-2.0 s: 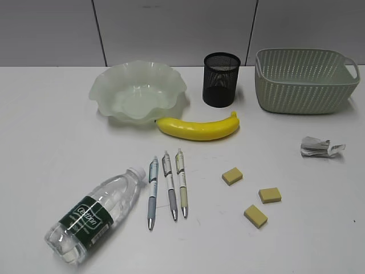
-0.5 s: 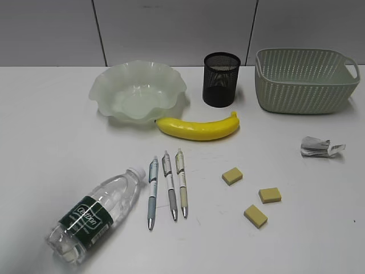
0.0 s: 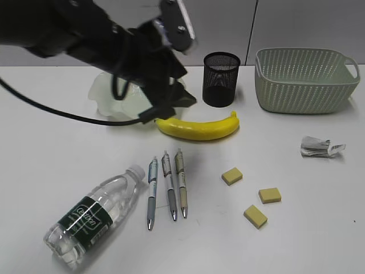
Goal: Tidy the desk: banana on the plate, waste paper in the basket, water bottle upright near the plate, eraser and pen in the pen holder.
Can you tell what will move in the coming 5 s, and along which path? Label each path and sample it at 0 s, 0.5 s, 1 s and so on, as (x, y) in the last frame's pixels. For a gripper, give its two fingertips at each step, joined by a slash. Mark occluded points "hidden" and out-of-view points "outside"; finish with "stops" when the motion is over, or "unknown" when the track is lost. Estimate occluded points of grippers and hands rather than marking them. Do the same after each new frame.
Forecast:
yellow banana: (198, 128) (199, 128) (206, 116) (161, 81) (135, 85) (132, 94) stops
crumpled waste paper: (321, 147) (321, 147) (321, 147) (321, 147) (321, 147) (321, 147) (321, 147) (321, 147) (321, 147) (321, 147) (323, 131)
robot's left gripper: (175, 76)/(183, 100) (215, 109)/(222, 131) (214, 130)/(219, 143) (196, 36)/(207, 46) (147, 79)/(157, 86) (143, 59)/(159, 69) (76, 46)/(87, 51) outside outside stops
robot's right gripper: outside outside outside outside outside outside outside outside outside outside (320, 142)/(342, 130)

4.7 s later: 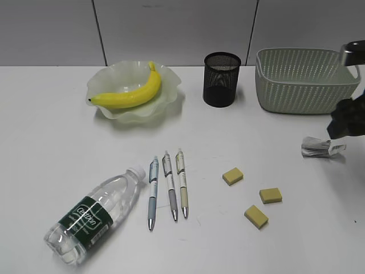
crumpled waste paper: (321, 147) (324, 118) (326, 95) hidden hidden hidden hidden hidden hidden hidden hidden
water bottle with green label: (95, 215) (95, 215) (95, 215) (95, 215) (95, 215) (95, 215) (94, 215) (97, 196) (99, 156) (96, 135) (104, 130)
robot's left gripper: outside outside outside outside outside outside (51, 142)/(76, 156) (108, 188)/(125, 199) (91, 101)/(112, 108) (87, 108)/(108, 115) (76, 82)/(102, 89)
robot's right gripper: (339, 133)/outside (316, 150)/(332, 140) (336, 58)/(337, 58) (301, 55)/(322, 51) outside outside stops

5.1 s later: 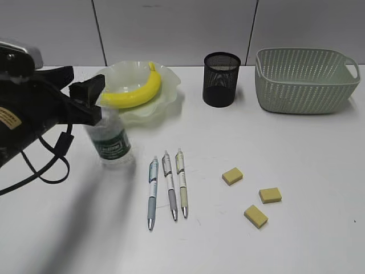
water bottle with green label: (106, 130) (116, 129) (123, 128) stops
beige pen: (182, 183) (182, 183) (182, 183) (182, 183) (182, 183) (182, 183) (187, 180) (201, 162) (219, 93) (232, 44) (220, 71)
robot's left gripper: (74, 76)/(101, 83) (76, 73)/(103, 81) outside outside stops
robot's right gripper: outside outside outside outside (259, 158)/(274, 153) (175, 155)/(196, 149) (176, 161)/(191, 158) (183, 125)/(191, 124) outside (233, 20)/(241, 19) (261, 12)/(283, 9)

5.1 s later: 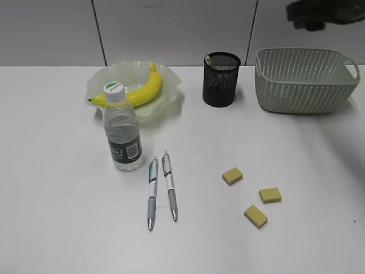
blue pen: (153, 193) (153, 193) (153, 193) (153, 193) (153, 193) (150, 192) (189, 133) (209, 95) (223, 63) (237, 33) (228, 56)
robot's left gripper: outside outside outside (137, 148)/(152, 157) (141, 177)/(163, 181) (143, 194)/(156, 196) (175, 152)/(180, 153) (227, 29)/(232, 30) (243, 18)/(247, 19) (238, 28)/(242, 29) (231, 34)/(241, 38)
robot's right gripper: (294, 21)/(318, 16) outside outside stops

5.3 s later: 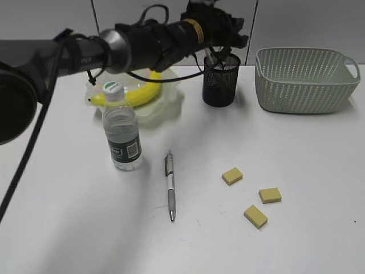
water bottle with green label: (123, 128) (123, 128) (123, 128) (123, 128) (123, 128) (123, 128) (123, 128) (121, 128) (110, 131) (111, 130) (117, 129)
grey and white pen: (171, 186) (171, 186) (171, 186) (171, 186) (171, 186) (171, 186) (170, 186) (169, 186) (169, 186) (184, 119) (204, 30)
robot's left gripper: (230, 22)/(241, 25) outside outside outside stops
robot's right gripper: outside outside outside outside outside (187, 131)/(205, 124) (172, 165)/(191, 159) (156, 156)/(176, 152) (152, 171)/(170, 161) (169, 159)/(174, 155) (189, 1)/outside

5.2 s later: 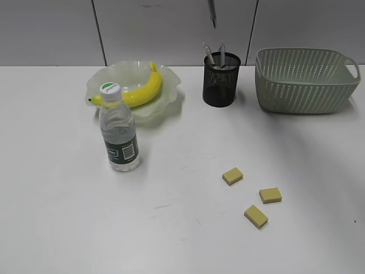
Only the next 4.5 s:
grey and white pen: (210, 2) (220, 46) (222, 63) (222, 69) stops
yellow eraser: (232, 176) (232, 176) (232, 176) (232, 176) (232, 176) (232, 176) (232, 176) hidden hidden (229, 15)
robot's left gripper: outside outside outside outside outside (160, 57)/(173, 73) (233, 133)/(243, 147) (230, 163)/(239, 177) (234, 165)/(239, 173) (226, 19)/(234, 25)
robot's right gripper: outside (209, 16)/(215, 14) (214, 35)/(232, 30) (301, 39)/(326, 32) outside outside stops

